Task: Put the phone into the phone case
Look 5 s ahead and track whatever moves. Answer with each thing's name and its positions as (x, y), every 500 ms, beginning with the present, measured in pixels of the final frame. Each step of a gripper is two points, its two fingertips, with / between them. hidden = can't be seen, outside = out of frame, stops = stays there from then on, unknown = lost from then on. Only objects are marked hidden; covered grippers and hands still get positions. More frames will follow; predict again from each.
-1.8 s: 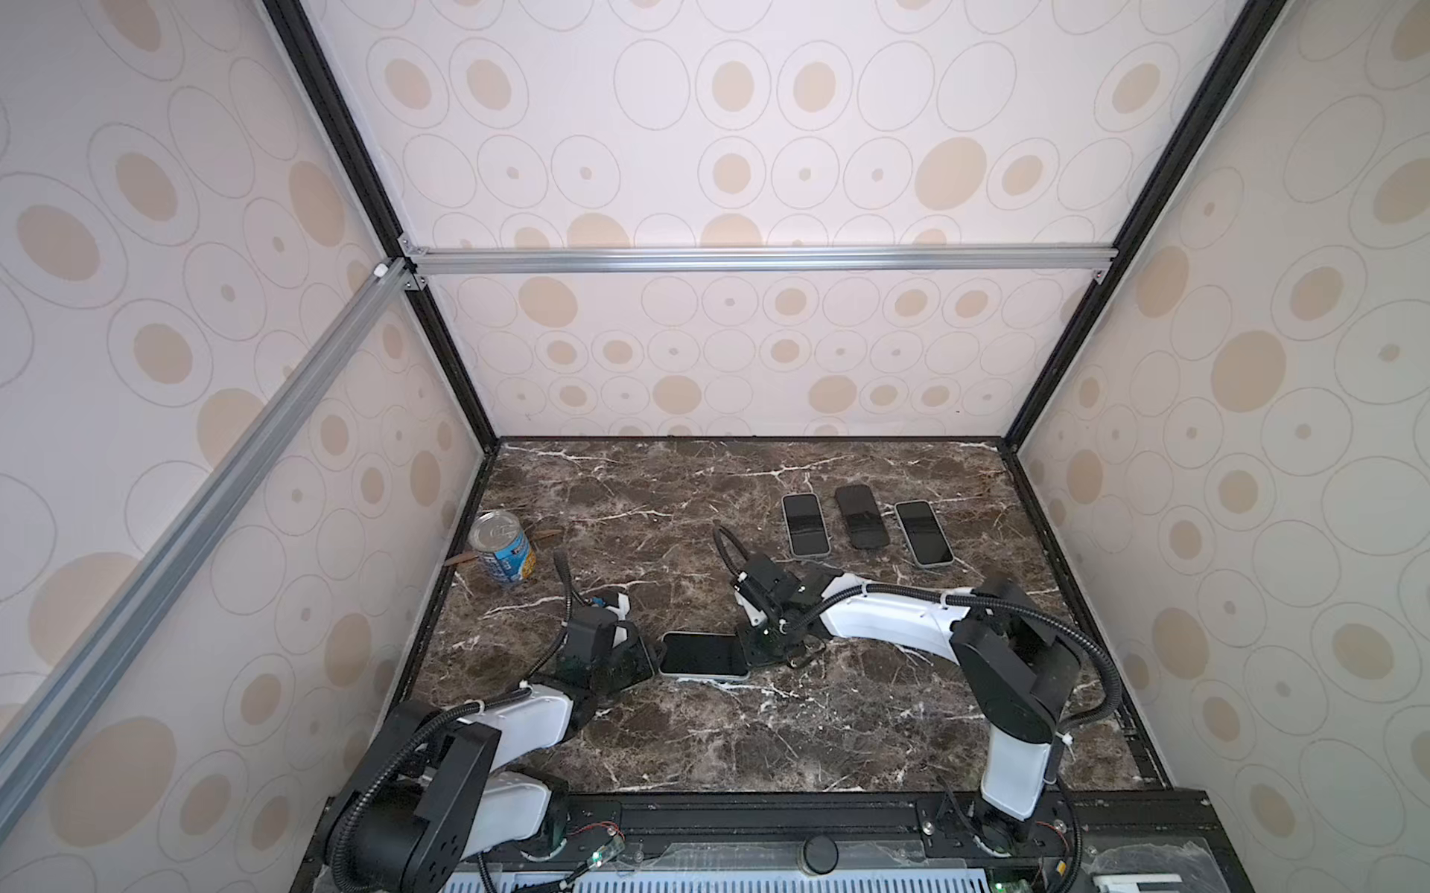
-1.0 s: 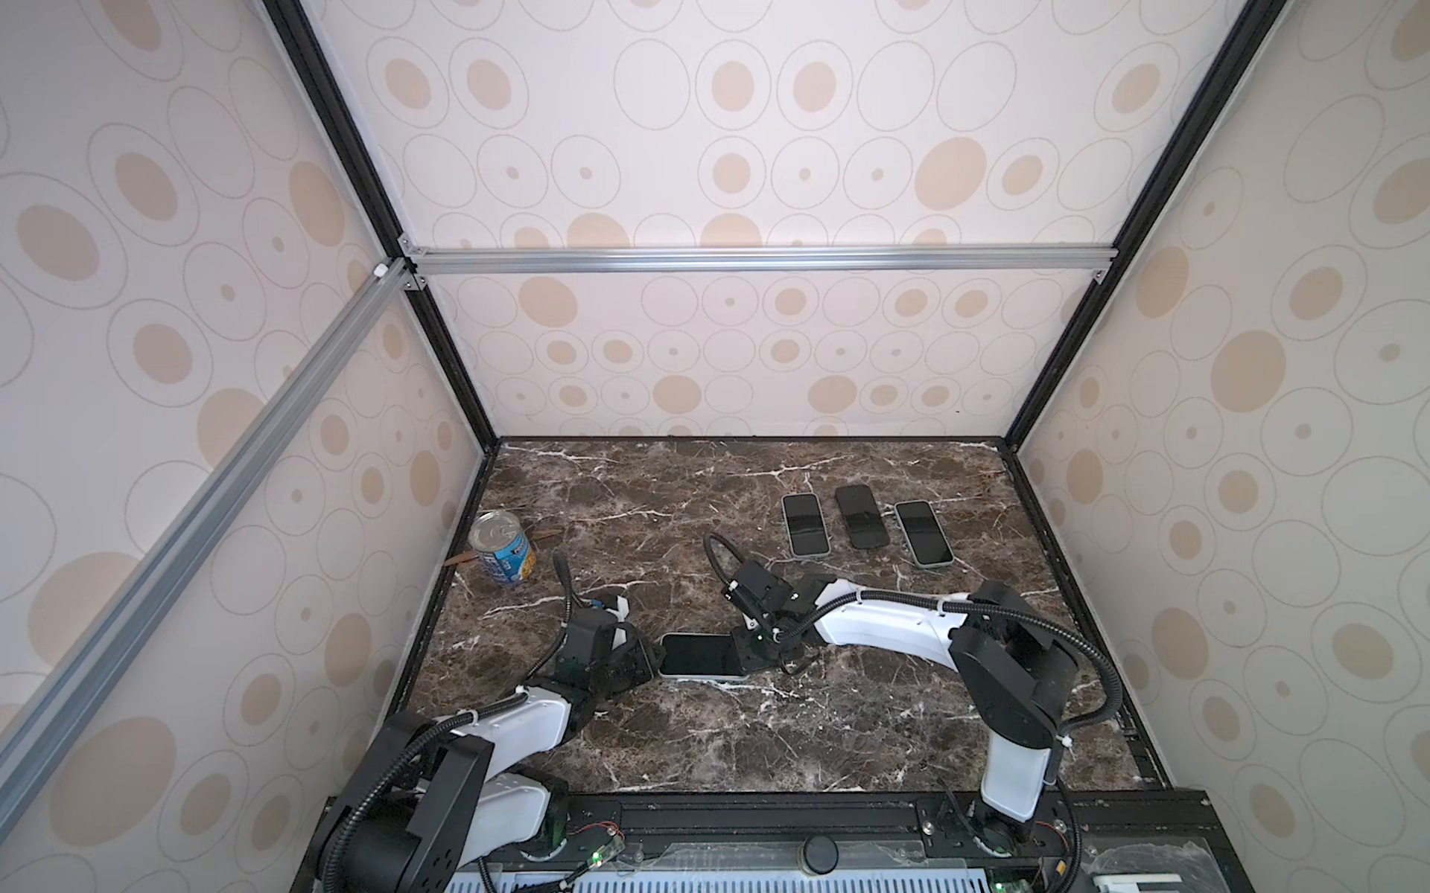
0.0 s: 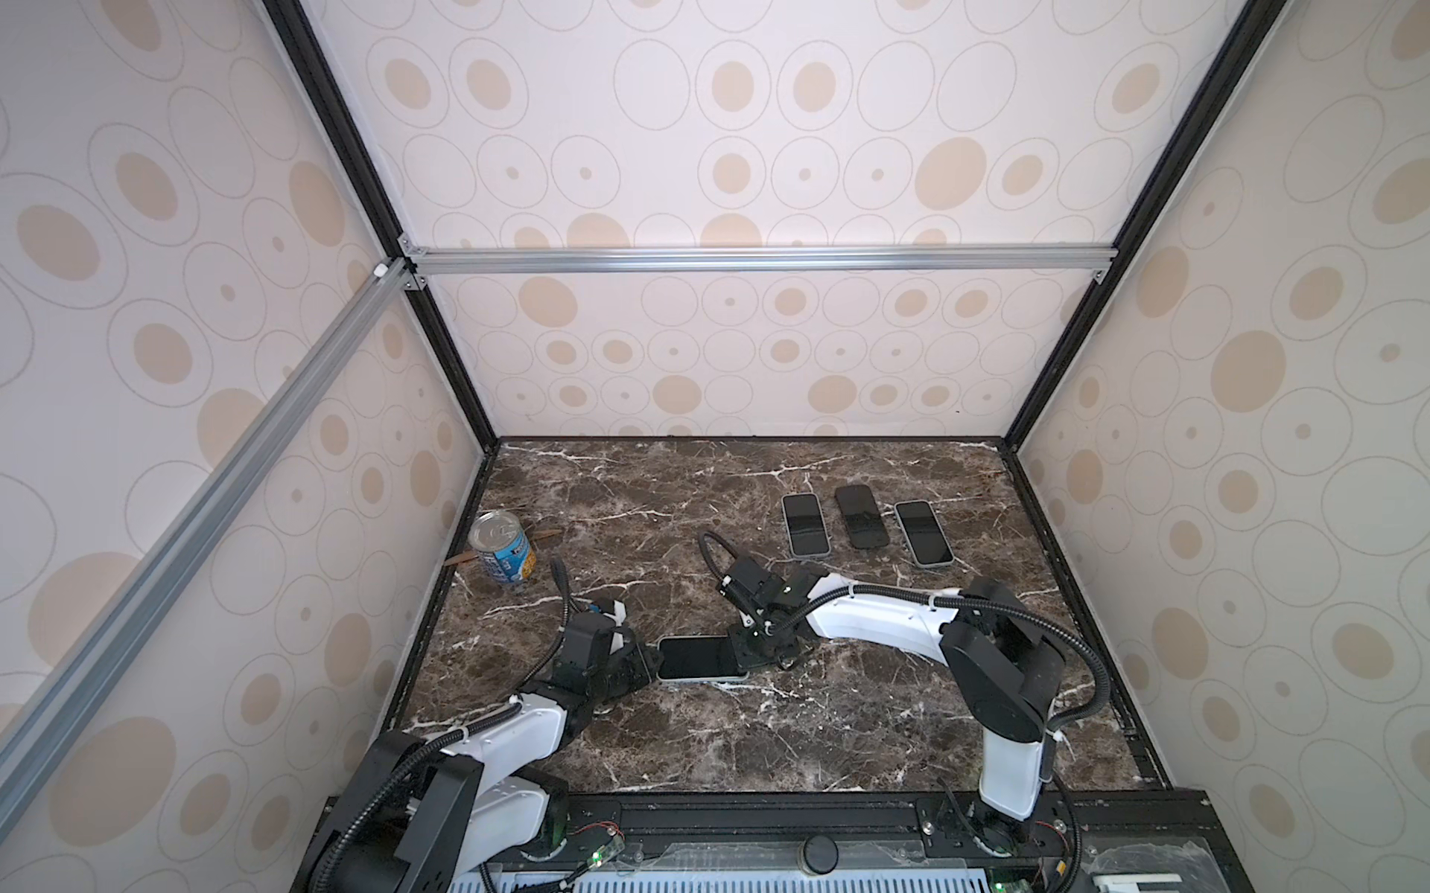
robot's right gripper: (746, 668)/(749, 667) (756, 678)/(762, 676) (750, 673)/(755, 672) (745, 671)/(749, 670) (748, 673)/(750, 672) (748, 668)/(752, 666) (753, 627)/(758, 626) (743, 639)/(748, 638) stops

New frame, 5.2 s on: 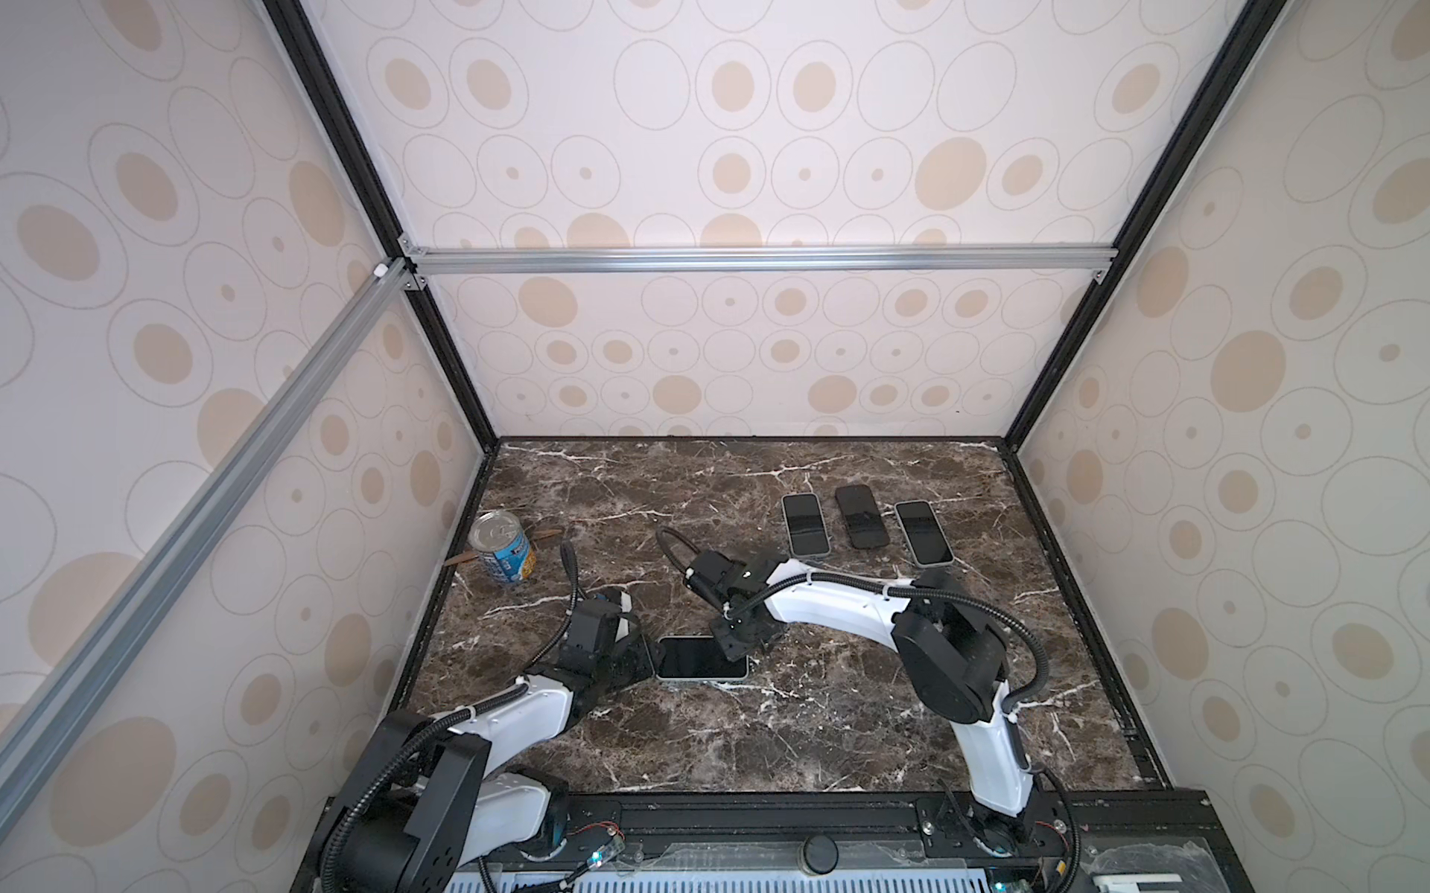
black smartphone: (702, 656) (702, 659) (702, 659) (702, 659) (702, 659) (705, 651) (722, 610) (737, 565) (743, 538) stops
light-coloured phone case: (702, 659) (702, 659) (702, 659) (702, 659) (702, 659) (705, 651) (722, 612) (737, 567) (743, 541) stops
robot's left gripper: (657, 652)/(664, 649) (657, 652)/(663, 649) (632, 592)/(645, 589) (600, 584)/(636, 583) (587, 583)/(628, 580) (584, 583)/(626, 579) (582, 582)/(623, 579) (580, 582)/(622, 578) (578, 582)/(620, 578) (577, 582)/(618, 577) (579, 572)/(618, 563)
robot's right gripper: (741, 646)/(744, 644) (742, 645)/(749, 639) (712, 649)/(743, 610) (697, 676)/(715, 621) (691, 691)/(705, 638) (692, 685)/(706, 636) (701, 651)/(721, 617) (716, 567)/(750, 556) (725, 538)/(760, 536) (714, 528)/(760, 528) (764, 480)/(819, 476)

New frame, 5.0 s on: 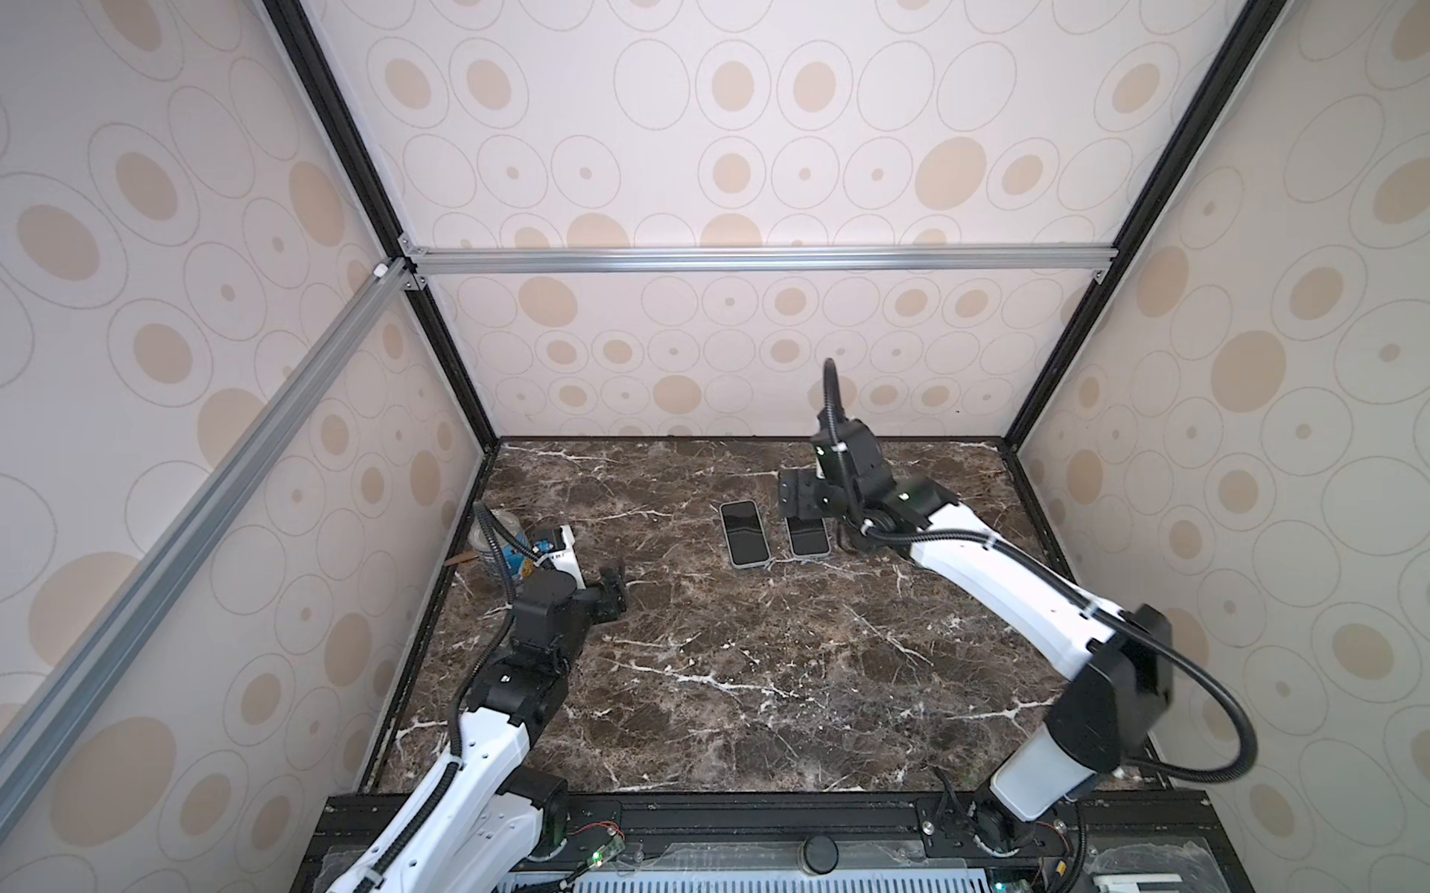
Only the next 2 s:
robot's left gripper: (578, 568)/(617, 558) (537, 562)/(588, 551) (529, 568)/(580, 561) (533, 554)/(589, 548) (538, 554)/(593, 550)
robot's right gripper: (785, 485)/(841, 481) (921, 575)/(979, 578) (897, 565)/(949, 558) stops

